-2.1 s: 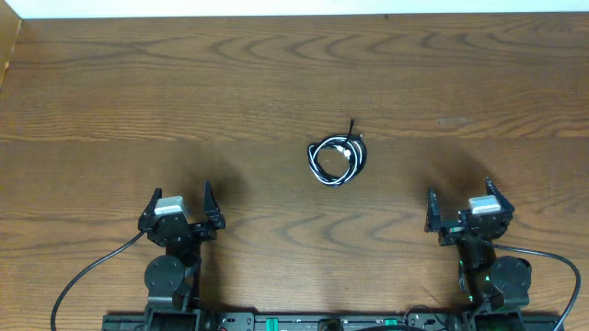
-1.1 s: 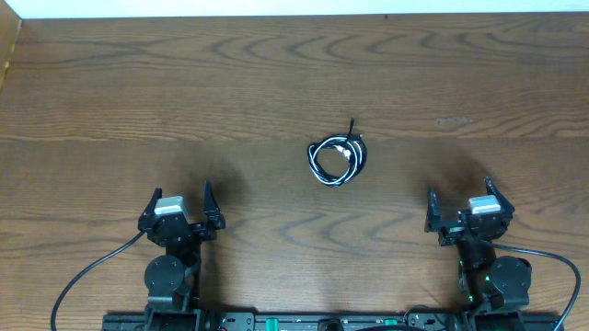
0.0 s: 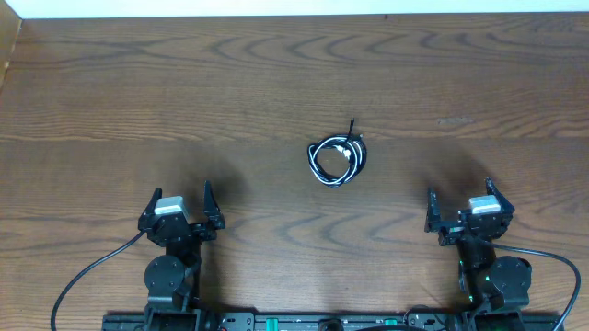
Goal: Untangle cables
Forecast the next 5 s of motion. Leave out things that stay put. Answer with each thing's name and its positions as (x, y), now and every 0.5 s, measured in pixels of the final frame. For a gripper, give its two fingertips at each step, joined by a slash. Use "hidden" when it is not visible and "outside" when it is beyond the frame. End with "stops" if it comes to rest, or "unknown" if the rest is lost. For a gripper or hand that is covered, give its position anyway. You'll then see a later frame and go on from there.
robot's left gripper: (162, 190)/(208, 185) (164, 189)/(210, 185) (168, 188)/(213, 184) (175, 160)/(221, 162) (227, 131)/(267, 139) (287, 141)/(320, 153) (293, 138)/(312, 139) (296, 145)/(314, 144) (305, 152)/(311, 152) (306, 155)/(318, 156) (307, 160)/(320, 159)
robot's right gripper: (430, 188)/(482, 180) (429, 188)/(481, 181) (422, 191)/(472, 180) (417, 175)/(466, 161) (405, 137)/(450, 124) (393, 133)/(431, 122) (397, 133)/(424, 125) (397, 138)/(425, 130) stops

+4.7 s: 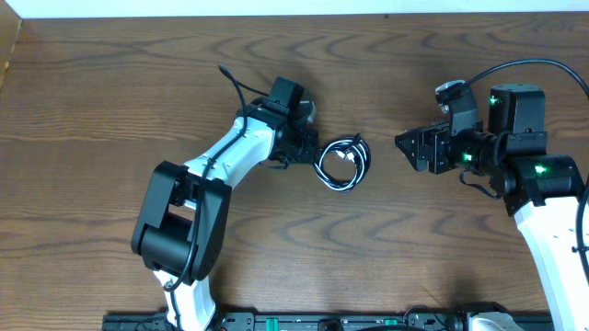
black cable: (343, 162) (343, 162) (343, 162) (345, 163) (352, 164) (353, 159) (337, 138) (337, 133) (335, 126) (345, 128) (350, 145)
white cable: (341, 164) (341, 164) (341, 164) (343, 165) (350, 165) (358, 165) (346, 139) (337, 133) (335, 126) (348, 134) (353, 153)
robot's left gripper: (308, 156)/(320, 157) (307, 161)/(319, 159) (311, 164)/(319, 162) (311, 167)/(316, 165) (320, 168)/(329, 167) (332, 159)/(333, 158) (348, 119)/(349, 120) (336, 108)/(337, 108) (339, 107)/(340, 107) (335, 94)/(336, 94) (309, 113)/(312, 112)
robot's right gripper: (397, 139)/(425, 131) (397, 140)/(425, 132) (396, 141)/(425, 133) (397, 141)/(426, 133) (396, 142)/(425, 136) (394, 140)/(422, 136) (399, 95)/(416, 99) (382, 105)/(396, 112) (337, 127)/(352, 132) (343, 148)/(357, 156) (363, 163)/(372, 165)

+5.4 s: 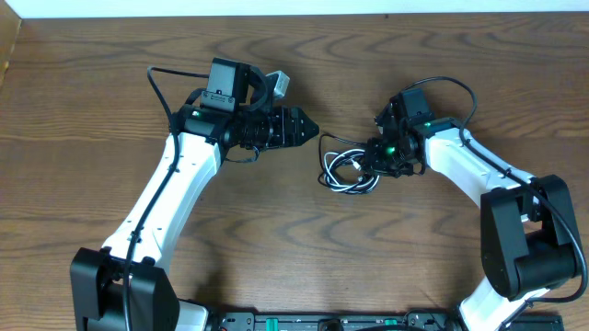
black cable: (350, 166) (357, 146) (364, 131) (368, 135) (372, 138) (372, 140) (372, 142) (370, 143) (370, 144) (374, 141) (381, 135)
white cable: (351, 171) (357, 148) (364, 130) (368, 134) (374, 135) (374, 139) (373, 141) (371, 142) (369, 143) (375, 140) (384, 135)
robot's left gripper: (294, 132)/(318, 130) (302, 137)/(327, 137) (301, 135)/(330, 133) (314, 135)/(343, 130) (329, 123)/(353, 117) (321, 127)/(347, 123) (316, 123)/(344, 124) (317, 133)/(348, 137) (322, 135)/(353, 141) (319, 144)/(349, 148) (309, 148)/(339, 152)
robot's right gripper: (365, 166)/(365, 166) (375, 120)/(375, 120) (385, 117)/(386, 116) (392, 121)/(392, 121) (395, 124)/(395, 124) (395, 126)/(396, 126) (393, 130)/(393, 130) (392, 130)/(392, 130) (384, 131)/(384, 131) (399, 117)/(400, 117) (408, 114)/(409, 114)

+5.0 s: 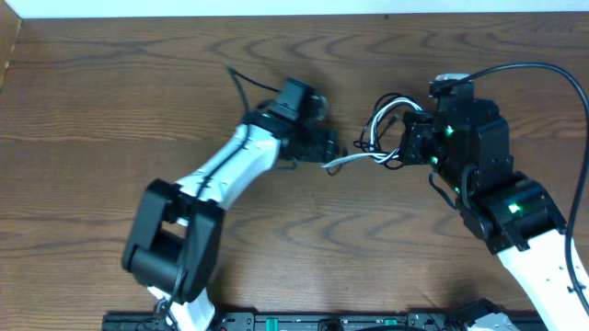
black cable: (381, 135) (374, 137) (367, 139) (363, 140) (364, 140) (361, 138) (350, 134) (329, 130) (321, 137) stops
white cable: (384, 135) (378, 137) (373, 138) (371, 139) (373, 139) (370, 135) (362, 126) (347, 117) (340, 122) (339, 124) (341, 129)
robot's left gripper: (309, 148)/(339, 152) (283, 114)/(314, 122) (306, 123)/(331, 136) (315, 129)/(340, 143) (331, 127)/(354, 147) (356, 126)/(361, 131) (349, 125)/(350, 126) (332, 119)/(334, 119) (328, 124)/(330, 124) stops
robot's right gripper: (408, 114)/(409, 114) (385, 107)/(385, 107) (379, 113)/(379, 113) (379, 113)/(380, 113) (381, 114)/(381, 114) (381, 116)/(382, 116) (379, 119)/(397, 107) (366, 127)/(381, 128) (343, 116)/(353, 117) (348, 121)/(351, 121) (367, 143)/(367, 143)

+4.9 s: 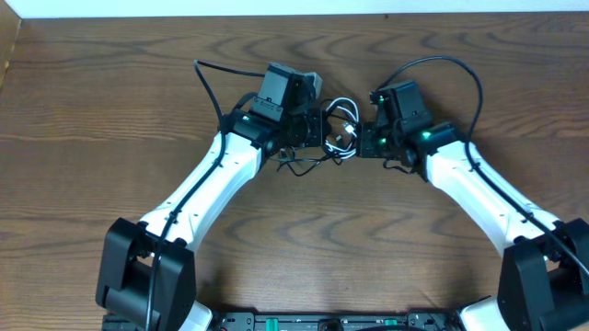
black cable: (321, 141) (320, 142) (319, 142) (318, 141) (318, 138) (314, 123) (307, 105) (301, 113) (299, 139) (300, 143) (298, 144)
white cable: (341, 129) (340, 129) (338, 130) (336, 129) (334, 128) (325, 112) (316, 93) (313, 97) (312, 122) (310, 127) (307, 130)
robot's left gripper: (328, 128)/(329, 128) (317, 120)/(319, 120) (330, 130)/(331, 130) (330, 131)/(332, 131) (322, 126)/(324, 126) (311, 114)/(312, 114) (305, 90)/(307, 90) (305, 98)/(306, 98) (307, 116)/(308, 115) (302, 121)/(303, 121) (297, 120)/(299, 120)
robot's right gripper: (362, 140)/(362, 140) (379, 146)/(388, 148) (332, 134)/(349, 132) (344, 141)/(357, 140) (343, 139)/(343, 139) (345, 151)/(345, 151) (375, 154)/(393, 158) (347, 112)/(364, 109) (320, 127)/(334, 123) (322, 123)/(326, 122) (320, 123)/(320, 123)

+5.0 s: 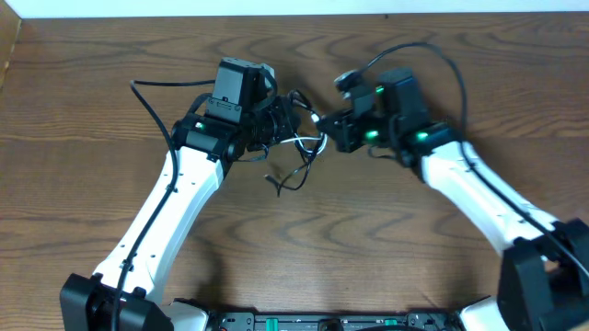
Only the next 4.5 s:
black cable: (298, 144) (318, 131) (306, 122) (302, 114) (300, 117) (327, 117) (319, 124) (285, 128) (301, 134) (299, 135)
white cable: (307, 130) (325, 129) (313, 112) (306, 104) (304, 109) (317, 120) (312, 120) (292, 120) (298, 120) (298, 120)
robot's left gripper: (297, 120)/(299, 120) (312, 117)/(314, 117) (308, 95)/(309, 95) (301, 90)/(303, 90) (302, 92)/(303, 92) (310, 104)/(311, 104) (313, 107)/(315, 107) (309, 104)/(310, 104) stops
robot's right gripper: (320, 123)/(320, 123) (327, 138)/(327, 138) (333, 160)/(333, 160) (334, 129)/(346, 124) (323, 120)/(341, 122) (359, 134)/(375, 139) (423, 129)/(438, 138) (465, 129)/(478, 141) (367, 119)/(379, 119) (312, 116)/(326, 116)

